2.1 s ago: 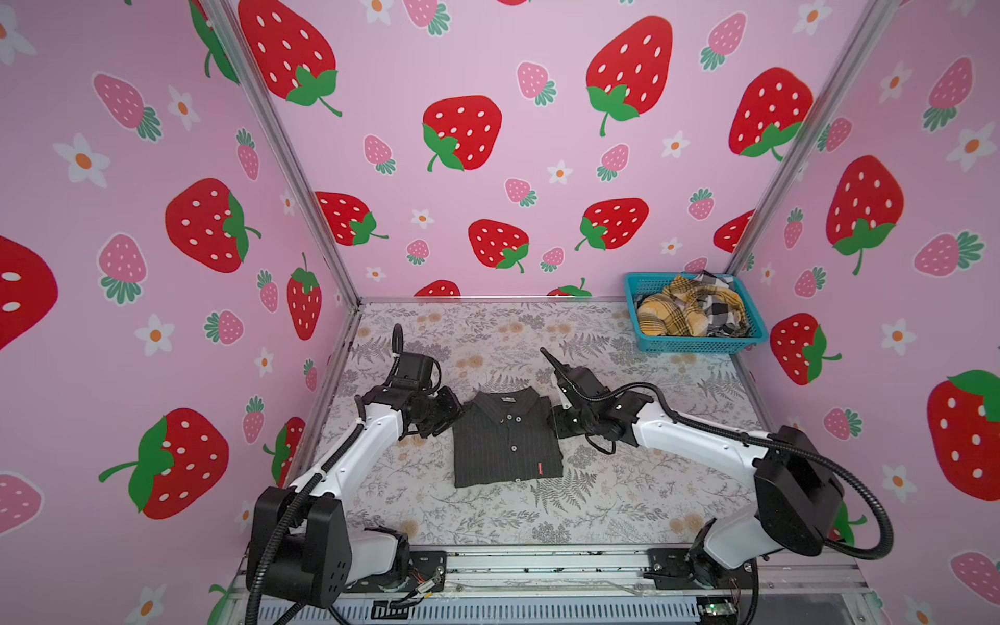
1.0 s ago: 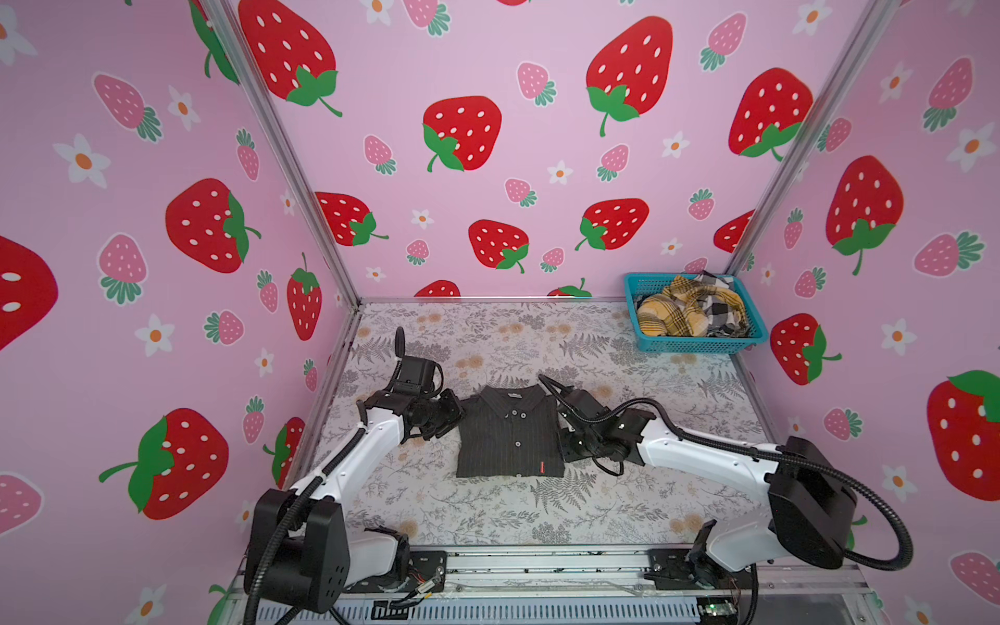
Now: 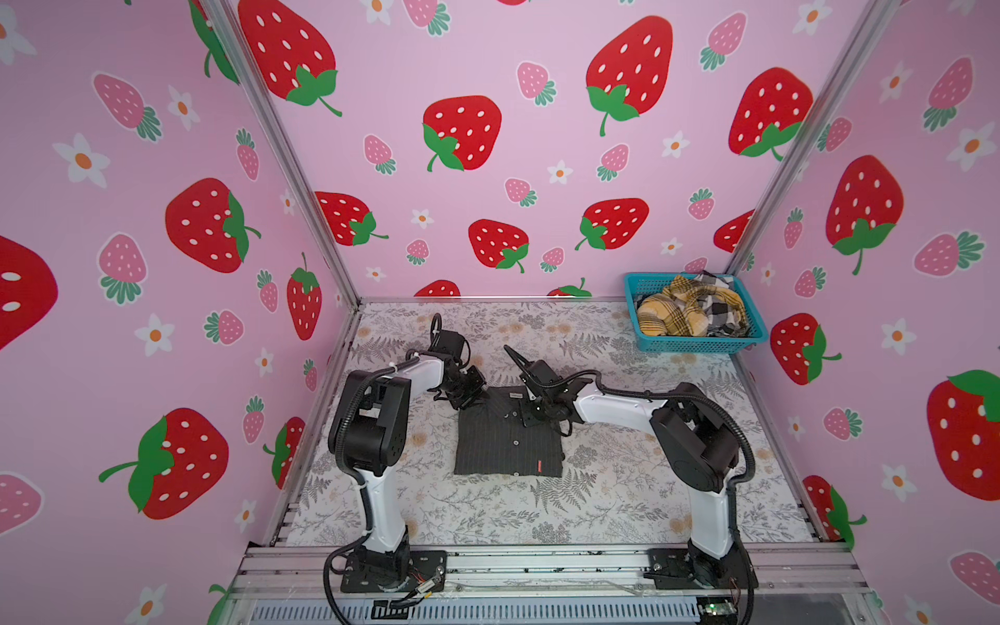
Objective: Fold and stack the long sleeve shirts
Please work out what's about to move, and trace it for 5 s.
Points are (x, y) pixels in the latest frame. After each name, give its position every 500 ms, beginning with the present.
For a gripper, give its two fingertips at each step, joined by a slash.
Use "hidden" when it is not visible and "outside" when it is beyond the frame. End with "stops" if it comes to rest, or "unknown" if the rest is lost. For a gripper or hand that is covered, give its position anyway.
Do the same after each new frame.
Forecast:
robot's left gripper: (486, 401)/(490, 397) (468, 383)/(478, 374) (468, 407)/(476, 399) (459, 394)/(474, 380) (437, 438)/(455, 422) (439, 449)/(455, 428) (452, 462)/(471, 442) (458, 460)/(476, 442) (467, 459)/(479, 445) stops
robot's right gripper: (524, 414)/(527, 414) (538, 394)/(541, 393) (550, 408)/(552, 408) (556, 393)/(561, 392) (552, 424)/(558, 423) (549, 441)/(553, 441) (553, 444)/(555, 444) (554, 443)/(557, 443) (556, 440)/(559, 440) stops

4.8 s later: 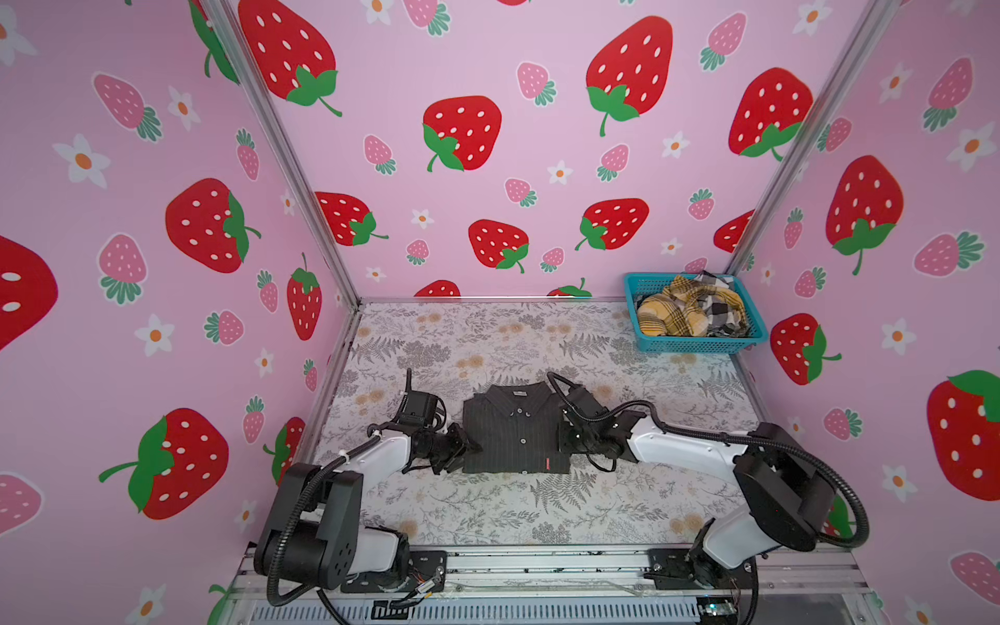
dark gray pinstriped shirt: (516, 428) (517, 428) (519, 427) (519, 426) (520, 425) (521, 424) (523, 422) (512, 416) (499, 414) stops
robot's left gripper: (473, 459)/(482, 450) (477, 459)/(483, 452) (478, 454)/(483, 449) (468, 456)/(483, 443) (472, 449)/(485, 436) (481, 440)/(485, 436) (485, 427)/(486, 426) (472, 412)/(473, 411) (459, 418)/(460, 417) (462, 428)/(463, 428) (462, 427)/(463, 427)
robot's right gripper: (559, 438)/(563, 438) (561, 440)/(565, 440) (561, 441)/(565, 442) (562, 441)/(566, 441) (563, 441)/(567, 441) (564, 442)/(568, 442) (571, 432)/(575, 433) (581, 430)/(584, 430) (585, 436)/(589, 437) (577, 437)/(581, 437) (561, 437)/(564, 437)

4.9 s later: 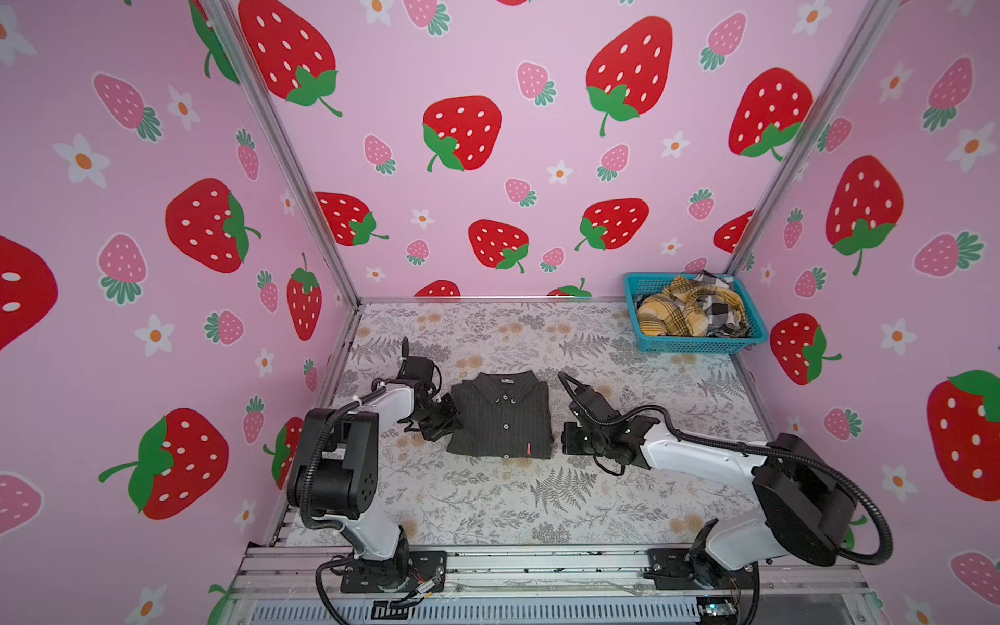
dark gray pinstriped shirt: (500, 416) (497, 412) (457, 393) (409, 375) (395, 374) (389, 375) (385, 375) stops
robot's left gripper: (462, 427)/(463, 427) (459, 415)/(460, 414) (420, 392)/(421, 392) (367, 374)/(368, 373) (353, 383)/(355, 382) (341, 387)/(352, 382) (331, 374)/(341, 366) (350, 400)/(350, 400) (339, 401)/(339, 401) (356, 388)/(362, 383) (430, 381)/(435, 379)
robot's right gripper: (562, 438)/(565, 438) (561, 434)/(565, 434) (565, 428)/(570, 428) (558, 433)/(561, 433) (550, 436)/(553, 436) (546, 429)/(549, 429) (549, 420)/(553, 419) (557, 416)/(561, 416) (559, 419)/(563, 419) (565, 418)/(569, 417) (584, 416)/(591, 416)

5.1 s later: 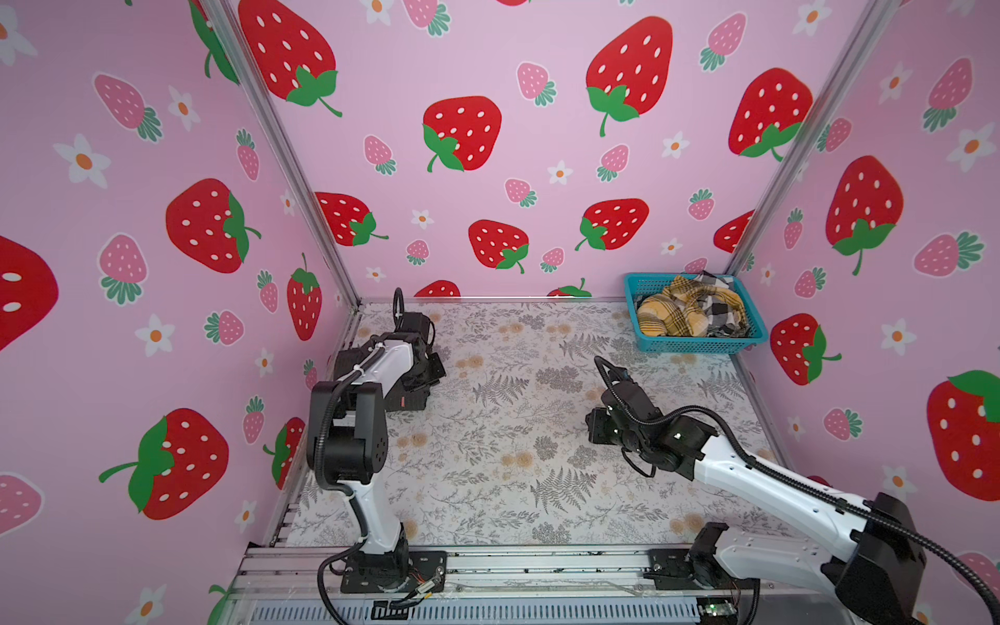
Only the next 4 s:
robot's left gripper: (431, 385)/(436, 383) (428, 393)/(432, 391) (443, 364)/(449, 361) (400, 372)/(439, 365) (388, 395)/(425, 388) (401, 389)/(437, 386) stops
robot's right gripper: (587, 418)/(594, 418) (590, 419)/(597, 420) (610, 406)/(618, 407) (656, 401)/(686, 407) (703, 410)/(738, 425) (667, 381)/(707, 387) (661, 377)/(700, 380) stops

